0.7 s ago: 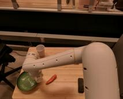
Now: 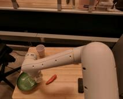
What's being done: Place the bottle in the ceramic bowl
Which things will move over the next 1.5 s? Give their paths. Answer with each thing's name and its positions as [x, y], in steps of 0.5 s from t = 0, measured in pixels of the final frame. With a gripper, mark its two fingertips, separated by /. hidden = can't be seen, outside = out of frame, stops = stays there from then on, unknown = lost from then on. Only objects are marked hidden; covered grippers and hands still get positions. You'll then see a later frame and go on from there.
clear plastic bottle: [39, 79] [38, 79] [35, 81] [34, 82]
robot gripper: [35, 79]/[42, 75] [34, 80]/[41, 76] [31, 81]/[39, 77] [28, 81]/[37, 78]

